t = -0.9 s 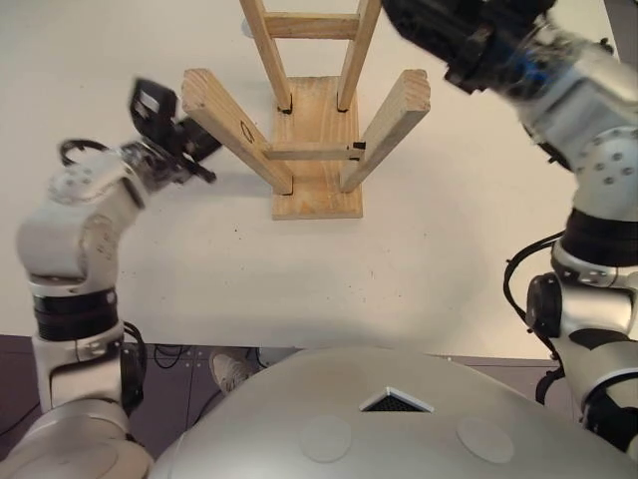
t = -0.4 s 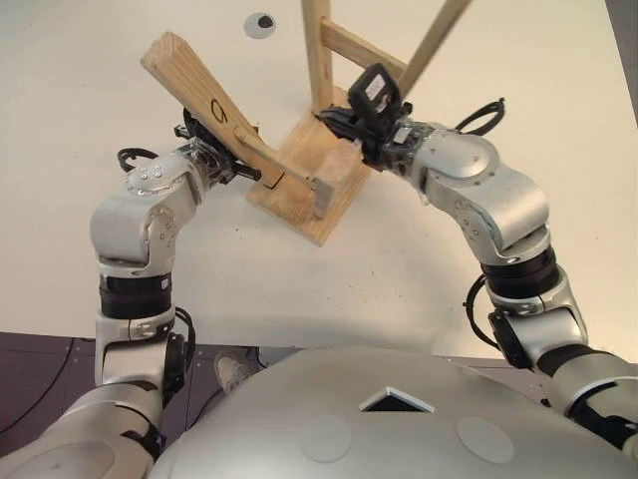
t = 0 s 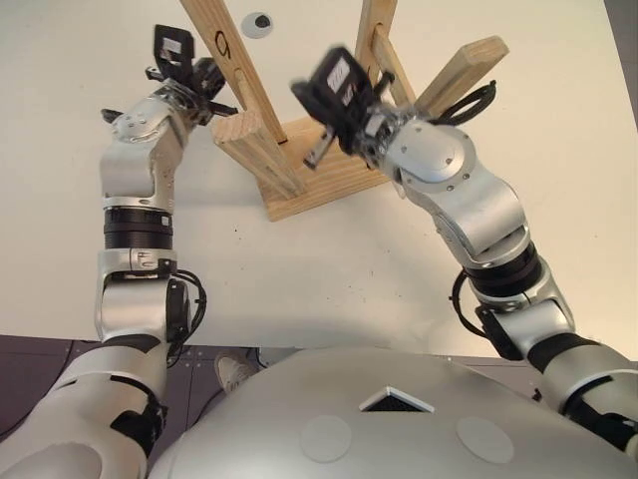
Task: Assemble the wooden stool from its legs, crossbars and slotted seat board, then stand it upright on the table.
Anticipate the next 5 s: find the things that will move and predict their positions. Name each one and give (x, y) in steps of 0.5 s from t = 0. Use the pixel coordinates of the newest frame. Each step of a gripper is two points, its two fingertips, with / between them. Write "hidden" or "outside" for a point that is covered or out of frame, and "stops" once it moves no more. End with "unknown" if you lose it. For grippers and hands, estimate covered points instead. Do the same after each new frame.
wooden stool: (325, 108) (331, 107) (321, 110) (303, 126) (303, 126) (303, 126) (303, 126) (313, 110) (314, 110) (318, 111) (332, 125)
left gripper: (225, 63)/(215, 57) (201, 104)/(192, 100) (255, 148)/(249, 142) (235, 152)/(230, 146) (222, 179)/(211, 156) (226, 216)/(211, 183) (255, 204)/(242, 183) (271, 184)/(261, 172) (267, 185)/(257, 173) (265, 174)/(259, 166) (261, 128)/(257, 137)
right gripper: (292, 88)/(299, 82) outside (403, 92)/(408, 86) (375, 189)/(379, 181) (382, 187)/(391, 167) (379, 200)/(393, 174) (364, 197)/(374, 178) (362, 184)/(370, 175) (389, 192)/(393, 178) (374, 166)/(382, 156) (390, 140)/(393, 151)

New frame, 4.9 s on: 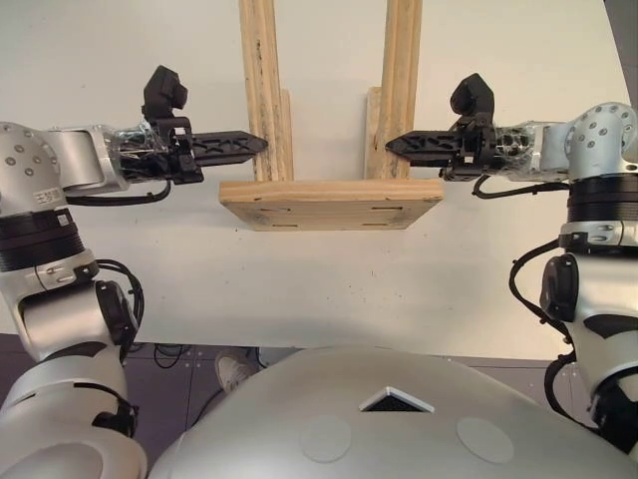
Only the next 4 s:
wooden stool: (331, 126) (337, 122) (338, 122) (336, 120) (336, 116) (339, 84) (340, 45) (344, 43) (348, 42)
left gripper: (269, 144)/(265, 151) (226, 66)/(222, 82) (209, 183)/(197, 155) (243, 199)/(232, 171) (265, 199)/(257, 174) (239, 100)/(236, 88) (214, 6)/(215, 6) (199, 34)/(194, 34) (184, 62)/(174, 63)
right gripper: (385, 146)/(389, 152) (410, 117)/(410, 146) (458, 181)/(463, 161) (427, 198)/(434, 176) (409, 201)/(418, 178) (436, 103)/(440, 96) (456, 4)/(458, 16) (471, 27)/(479, 34) (486, 49)/(500, 52)

